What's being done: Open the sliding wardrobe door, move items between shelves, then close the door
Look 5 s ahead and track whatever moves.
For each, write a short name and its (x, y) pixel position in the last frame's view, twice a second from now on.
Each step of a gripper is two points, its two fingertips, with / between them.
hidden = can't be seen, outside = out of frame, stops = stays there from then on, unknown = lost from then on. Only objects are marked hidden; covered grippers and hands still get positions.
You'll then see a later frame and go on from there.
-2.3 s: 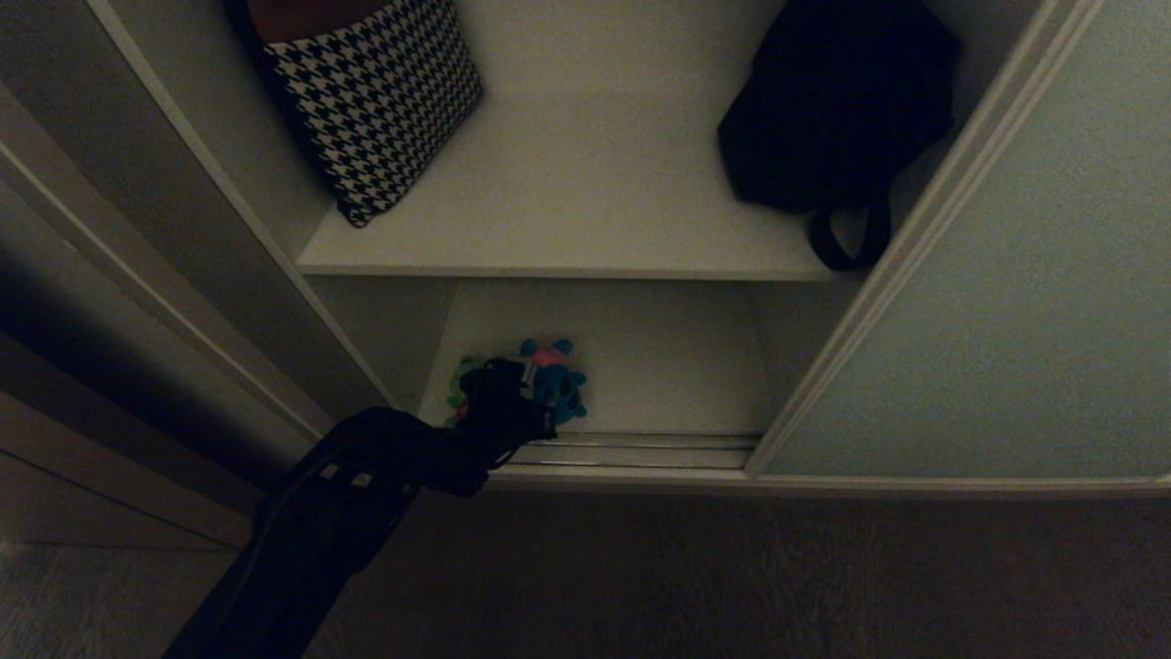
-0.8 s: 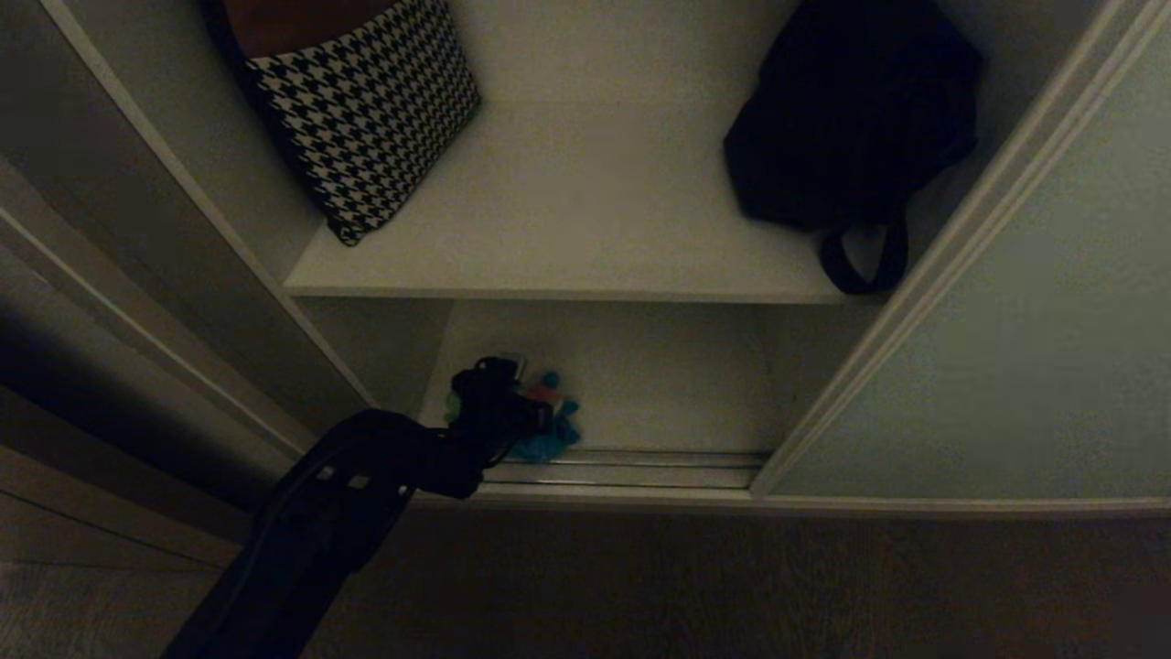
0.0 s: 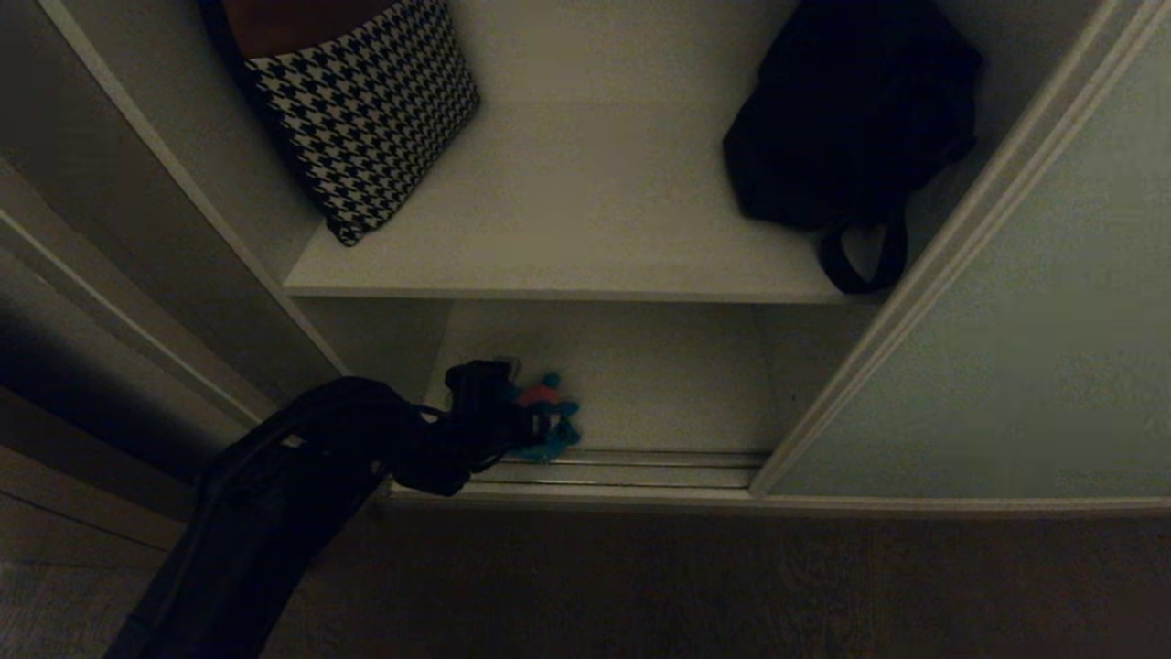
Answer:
robot's left gripper: (514, 413)/(555, 419) (512, 428)/(514, 428) (402, 441)/(403, 442) (141, 521)/(144, 521) outside outside stops

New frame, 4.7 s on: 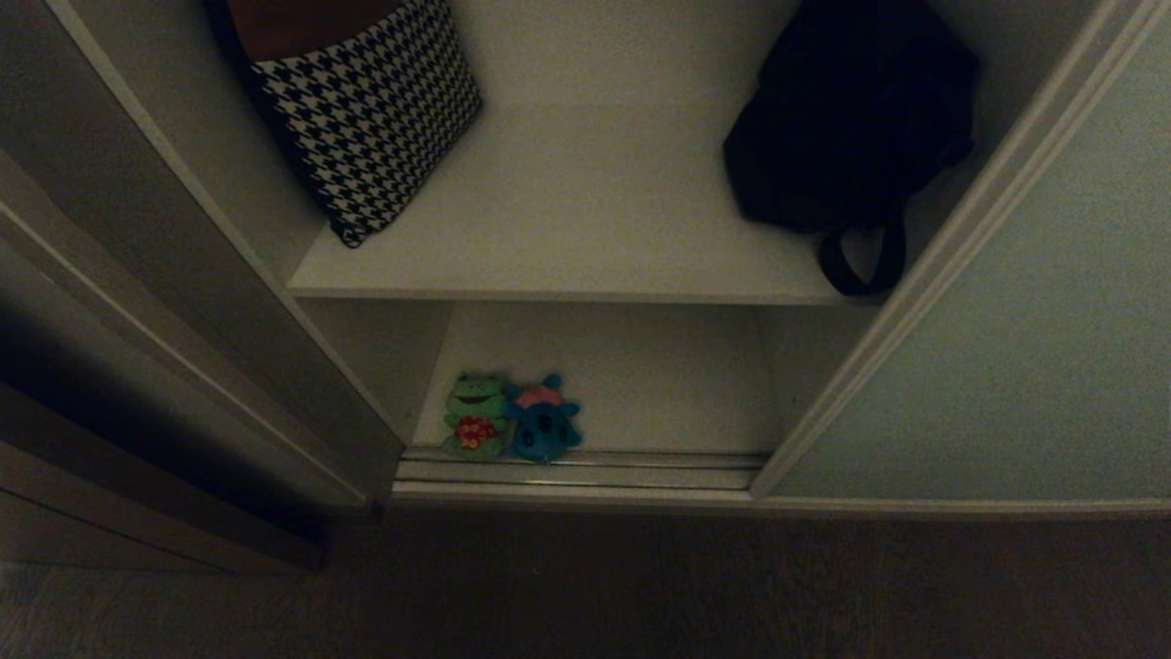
robot's right gripper: outside outside outside outside outside outside outside (1138, 183)/(1139, 184) (1083, 185)/(1084, 186) (1055, 186)/(1056, 187) (1010, 185)/(1012, 186)

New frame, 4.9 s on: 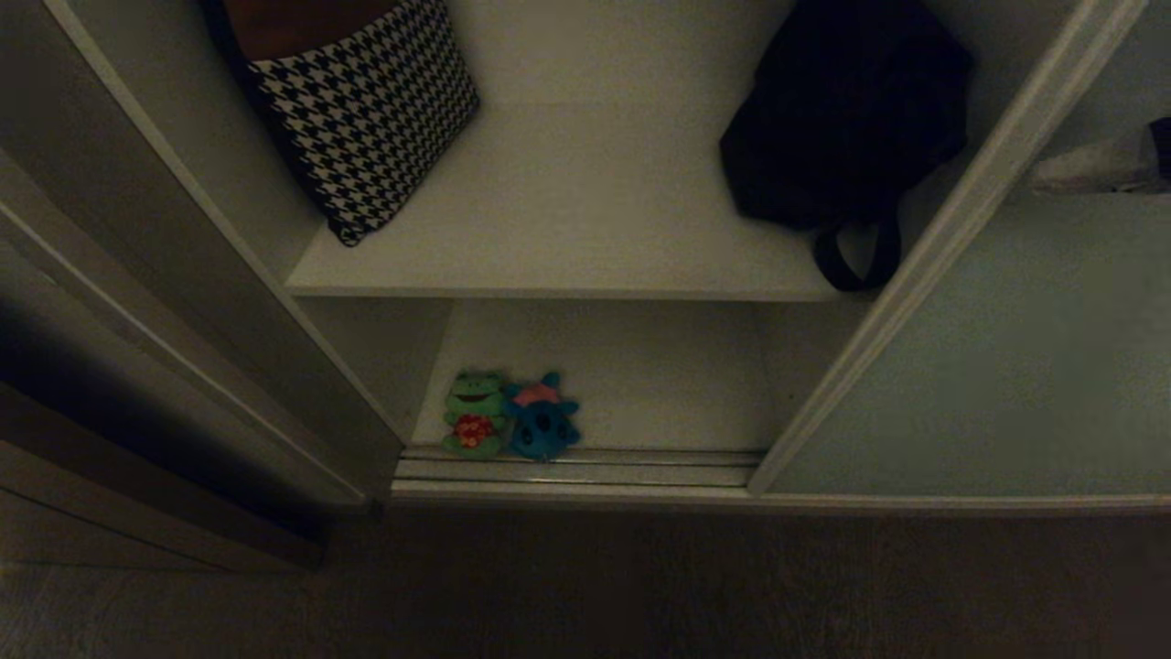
pale green sliding wardrobe door: (1028, 300) (1006, 285) (972, 271) (932, 257) (901, 249) (883, 244) (872, 242) stops
robot's right gripper: (1025, 183)/(1026, 184) (961, 180)/(963, 181) (848, 163)/(850, 164) (969, 196)/(970, 196) outside outside stops

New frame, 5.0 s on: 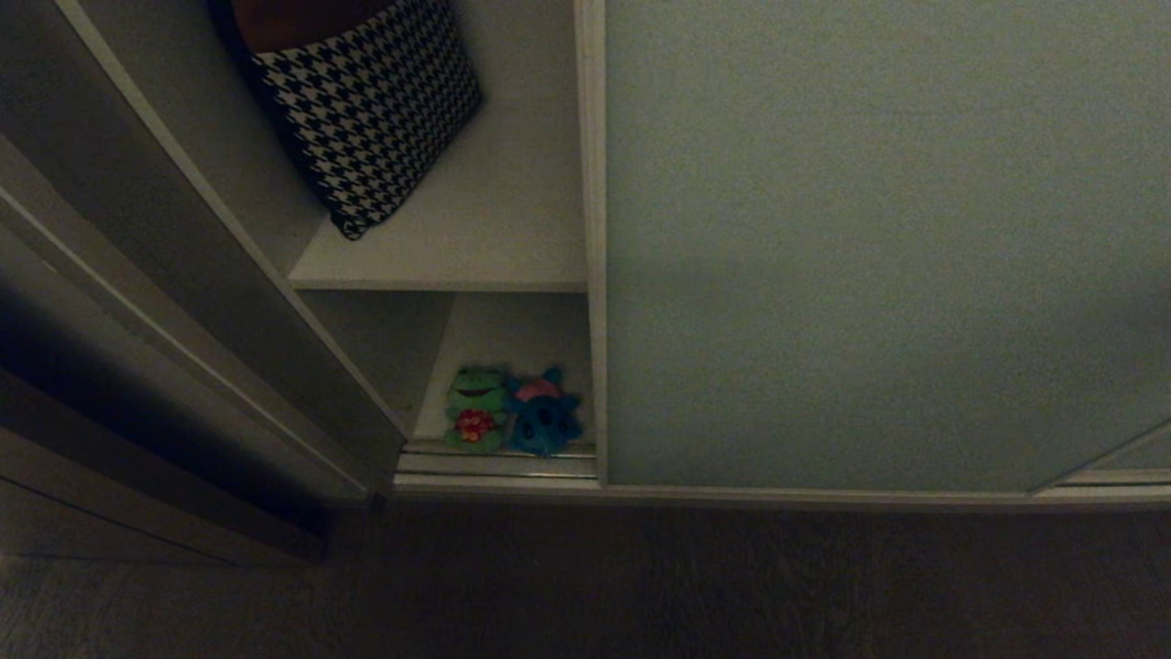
pale green sliding wardrobe door: (871, 242) (871, 242) (871, 242) (871, 242) (871, 242) (871, 242) (870, 241) (857, 239) (819, 234) (771, 227) (715, 219)

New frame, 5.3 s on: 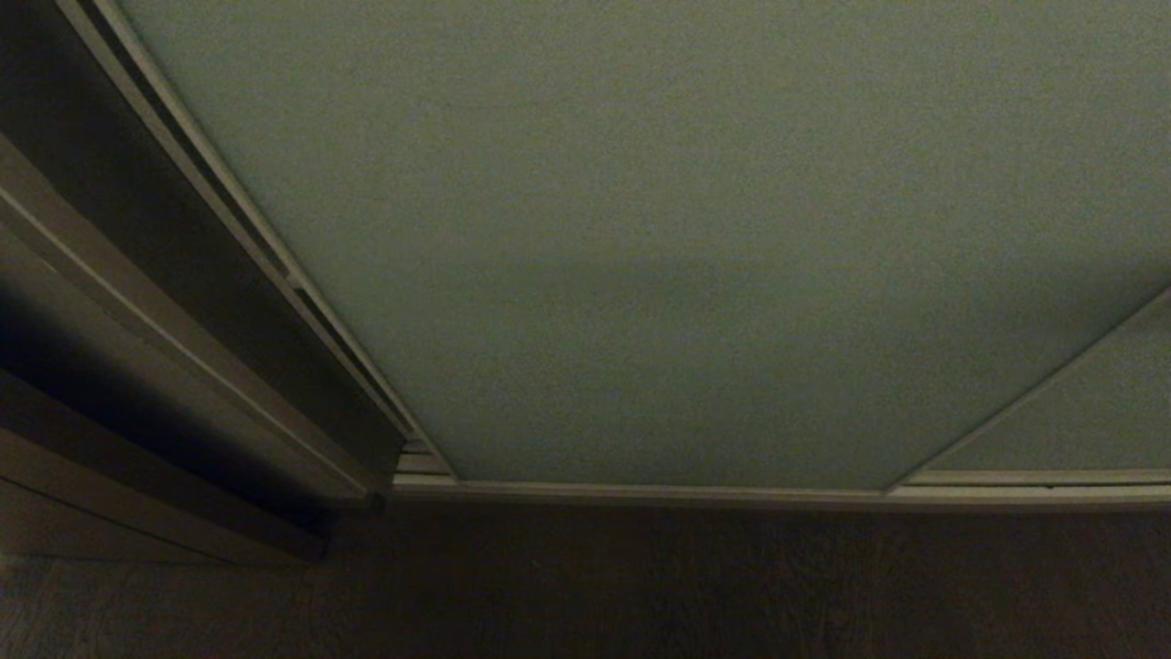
pale green sliding wardrobe door: (677, 214) (643, 211) (623, 209) (613, 209) stops

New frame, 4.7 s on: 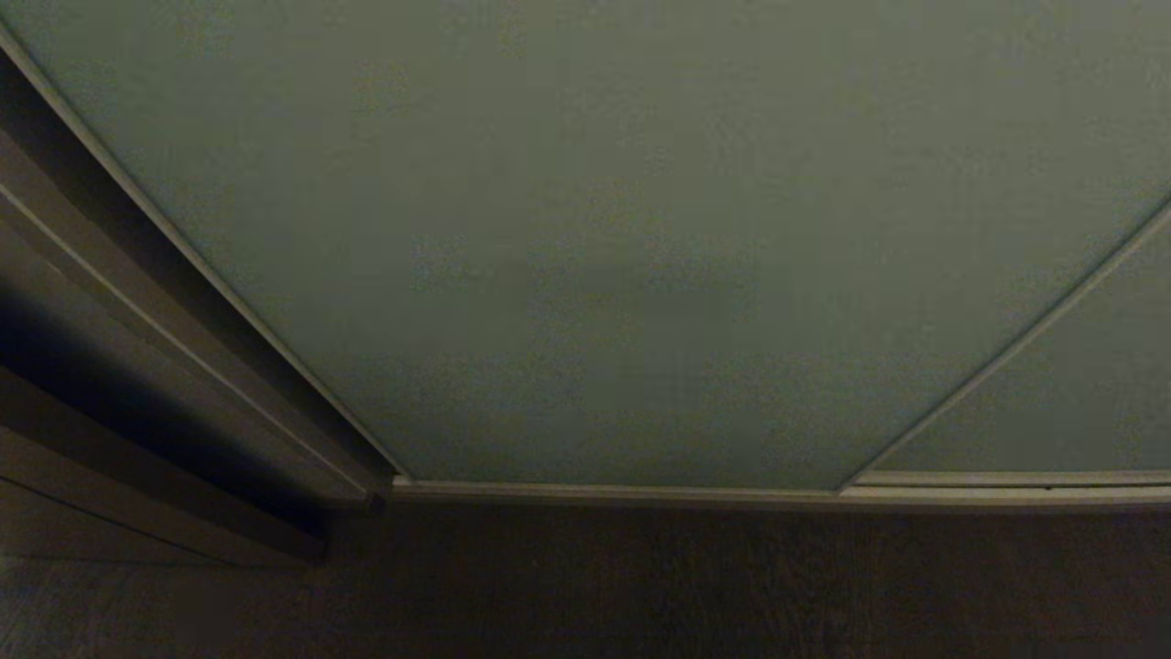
pale green sliding wardrobe door: (611, 209) (611, 209) (611, 209) (611, 209) (613, 209) (624, 209) (653, 212) (696, 217) (739, 221) (819, 234) (894, 247)
robot's left gripper: outside outside outside outside outside outside outside outside outside outside (209, 52)/(211, 53)

